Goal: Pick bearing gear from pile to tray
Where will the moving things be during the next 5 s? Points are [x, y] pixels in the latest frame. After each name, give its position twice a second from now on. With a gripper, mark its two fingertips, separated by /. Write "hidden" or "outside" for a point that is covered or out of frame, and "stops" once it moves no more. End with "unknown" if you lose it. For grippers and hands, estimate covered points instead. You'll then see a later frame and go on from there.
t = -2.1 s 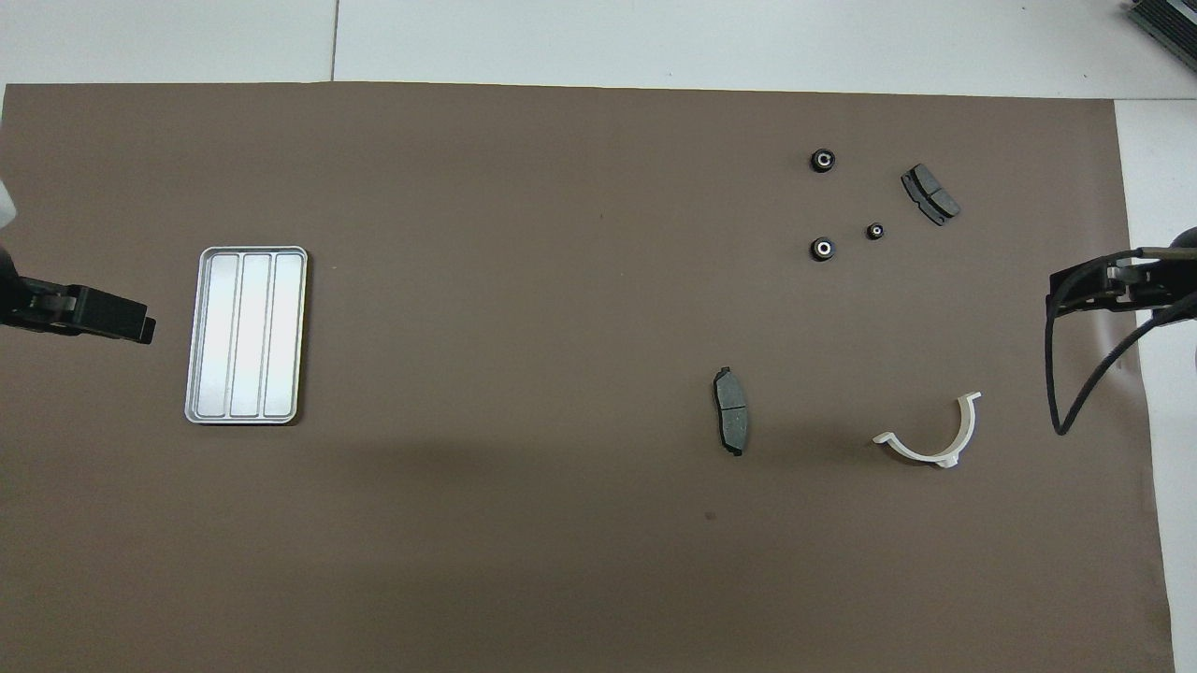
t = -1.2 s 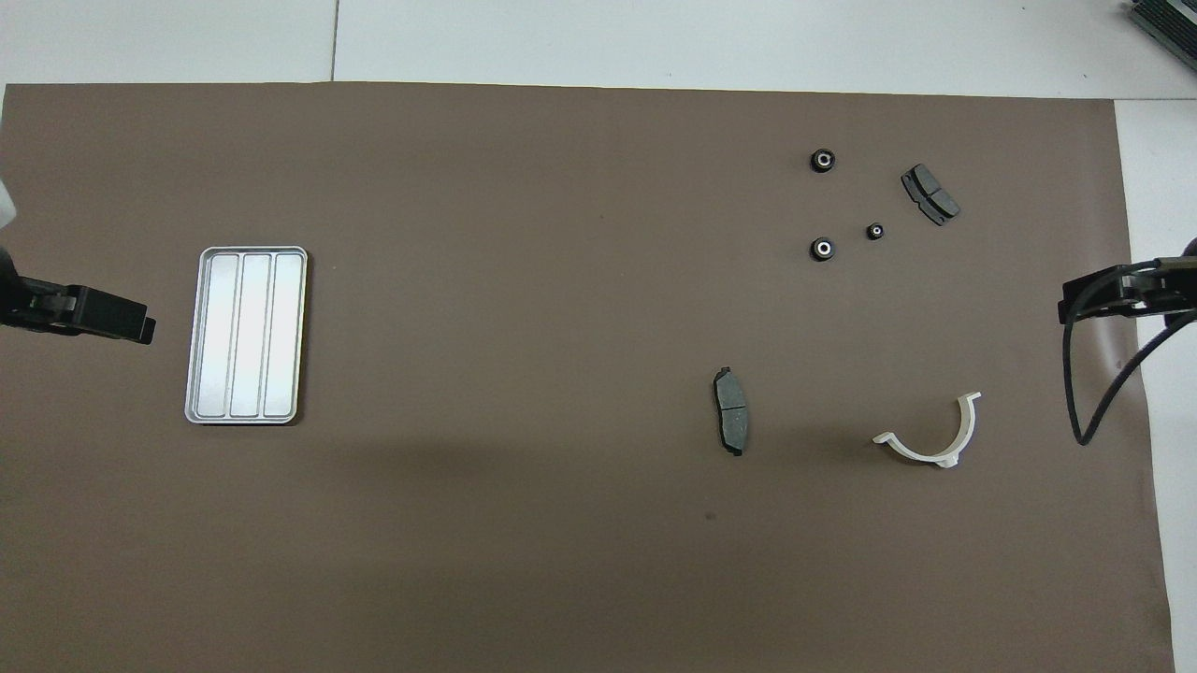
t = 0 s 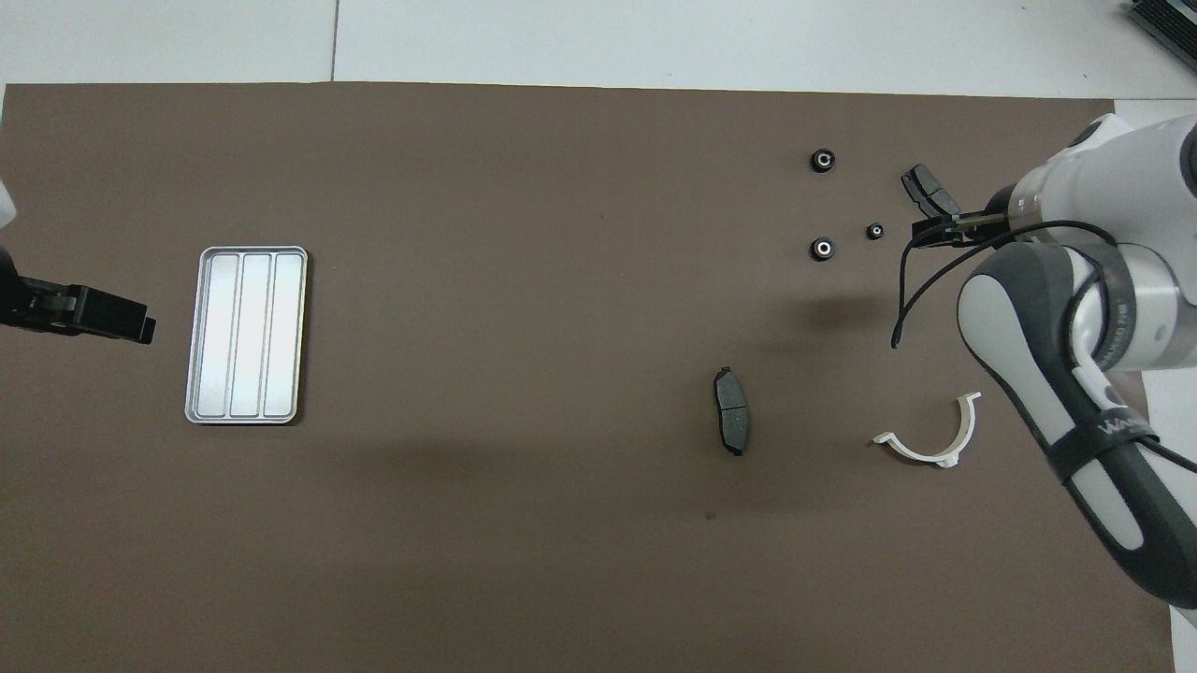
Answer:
robot's right gripper: [998, 234]/[922, 238] [946, 207]/[883, 212] [899, 209]/[854, 210] [891, 231]/[859, 230] [885, 231]/[865, 230] [885, 226]/[869, 225] [880, 214]/[864, 214] [826, 204]/[809, 205] [674, 205]/[657, 208] [545, 280]/[528, 283] [498, 334]/[479, 337]

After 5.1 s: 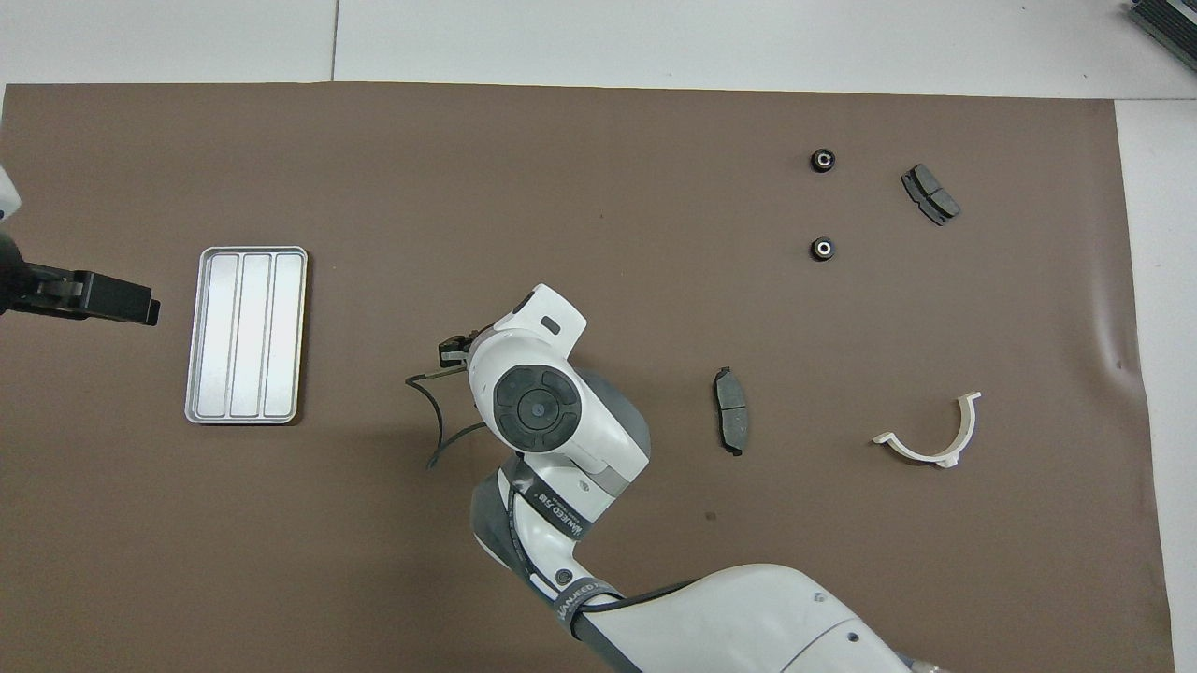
small black bearing gear: hidden hidden [497, 338] hidden hidden hidden hidden [251, 290] stops
robot's left gripper: [144, 310]/[43, 302] [189, 288]/[93, 297] [416, 278]/[343, 304] [504, 307]/[445, 335] [506, 318]/[473, 336] [508, 323]/[482, 338] [484, 309]/[469, 317] [323, 279]/[305, 285] [214, 281]/[196, 284] [245, 284]/[228, 285] [249, 278]/[182, 281]
robot's right gripper: [506, 332]/[479, 335] [557, 292]/[524, 292] [738, 216]/[705, 210] [863, 217]/[831, 212] [831, 251]/[796, 248] [829, 256]/[793, 254] [833, 238]/[800, 236] [831, 242]/[799, 240] [823, 241]/[800, 240] [747, 213]/[723, 215] [588, 242]/[563, 248]

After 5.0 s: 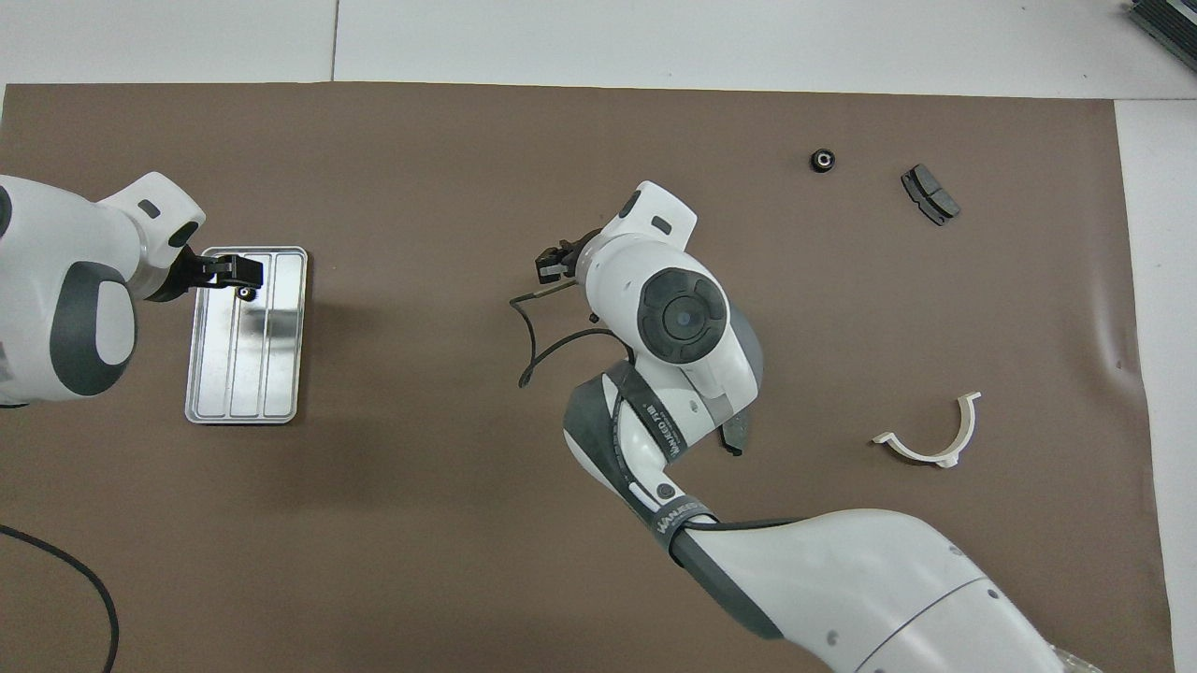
black bearing gear: hidden hidden hidden [497, 271] [497, 271] hidden hidden hidden hidden [247, 286] [251, 324]
robot's left gripper: [251, 279]/[187, 282] [236, 273]/[153, 279] [321, 254]/[241, 272] [374, 231]/[302, 259] [486, 252]/[431, 292] [503, 247]/[456, 291] [507, 246]/[474, 279] [504, 255]/[487, 273] [487, 253]/[469, 268] [303, 255]/[276, 267] [244, 328]/[219, 338]
robot's right gripper: [596, 238]/[571, 244] [508, 250]/[483, 255] [505, 249]/[474, 251] [579, 210]/[544, 208] [787, 175]/[752, 174] [890, 165]/[854, 167] [845, 165]/[807, 168] [858, 163]/[819, 169] [853, 158]/[815, 165] [841, 157]/[803, 165] [839, 152]/[806, 160]

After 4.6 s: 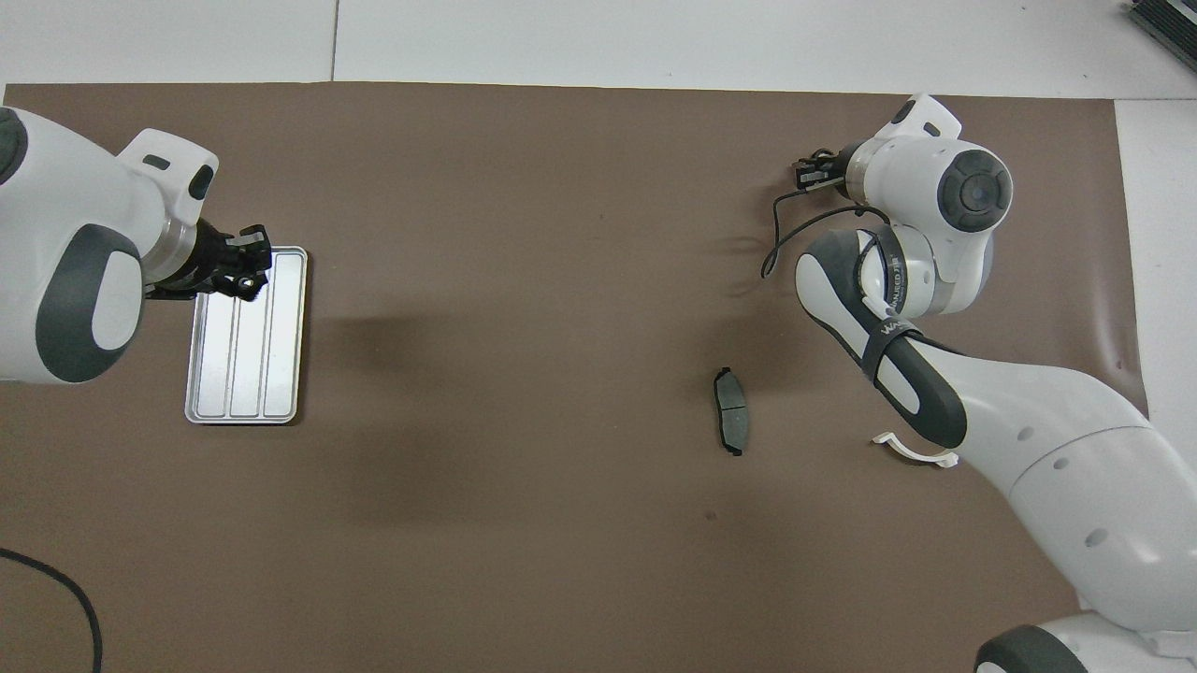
black bearing gear: [247, 286] [253, 337] [258, 371] [260, 372] [260, 372] [260, 372] [260, 372] [260, 372] [260, 372] [260, 372] hidden
black bearing gear: [821, 161] [821, 161] [821, 161] [821, 161] [821, 161] [814, 155] [753, 155] [596, 171] [506, 217] hidden hidden
robot's left gripper: [257, 273]/[231, 284] [253, 345]/[228, 354] [265, 356]/[237, 367] [265, 318]/[197, 342] [226, 292]/[147, 308] [209, 278]/[122, 291] [248, 286]/[159, 293] [253, 288]/[163, 294] [253, 288]/[163, 294] [247, 287]/[157, 294] [285, 255]/[204, 276]
robot's right gripper: [840, 157]/[803, 164] [839, 152]/[807, 160] [841, 155]/[809, 164] [837, 158]/[810, 165] [835, 158]/[812, 165] [829, 154]/[807, 161] [773, 153]/[753, 161] [613, 168]/[591, 177] [513, 216]/[491, 222] [454, 248]/[420, 252] [478, 221]/[442, 223]

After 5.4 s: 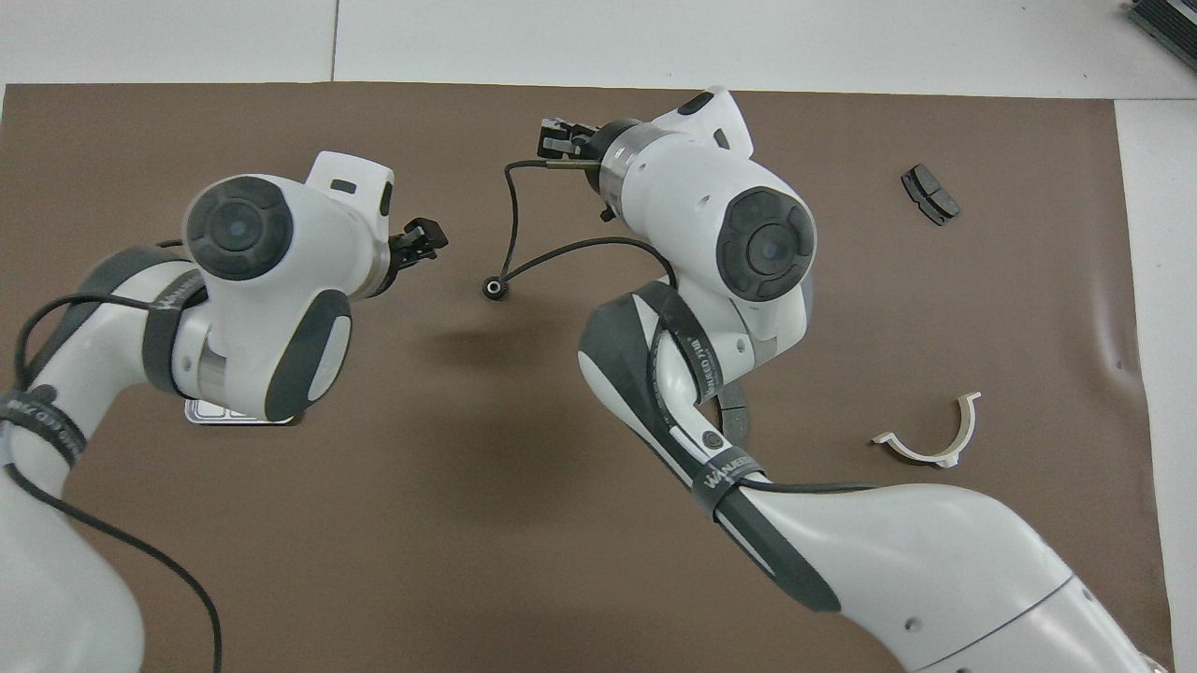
black bearing gear: [496, 288] hidden hidden hidden [376, 250] [214, 286] [210, 330] [225, 356] stops
robot's left gripper: [421, 248]/[358, 284] [510, 250]/[461, 293] [505, 268]/[469, 299] [501, 277]/[483, 292] [437, 244]/[416, 259] [227, 273]/[201, 283] [215, 334]/[191, 342] [227, 349]/[201, 357] [227, 309]/[155, 325] [241, 308]/[157, 302] [240, 338]/[150, 329]
robot's right gripper: [596, 135]/[557, 128] [761, 121]/[724, 109] [907, 179]/[864, 170] [975, 262]/[926, 257] [1008, 290]/[950, 288] [1051, 282]/[958, 291] [1045, 275]/[951, 278] [1028, 286]/[935, 284] stops

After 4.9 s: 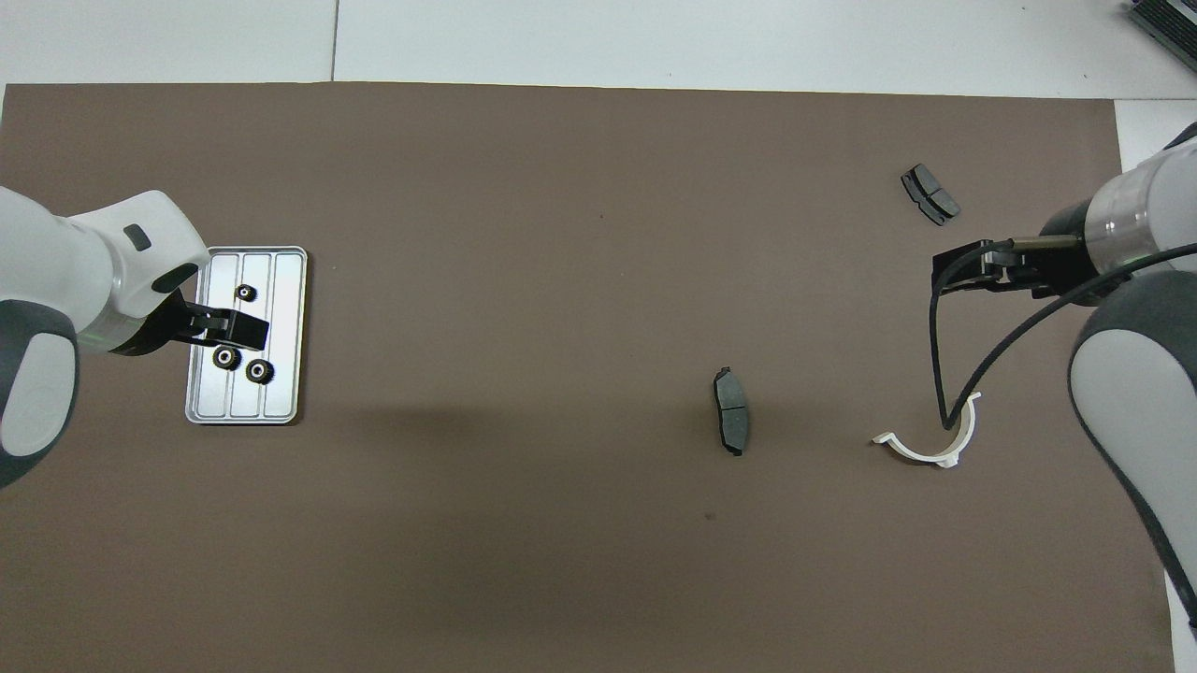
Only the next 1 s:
robot's left gripper: [252, 337]/[163, 327] [172, 331]/[66, 325] [160, 319]/[55, 316]

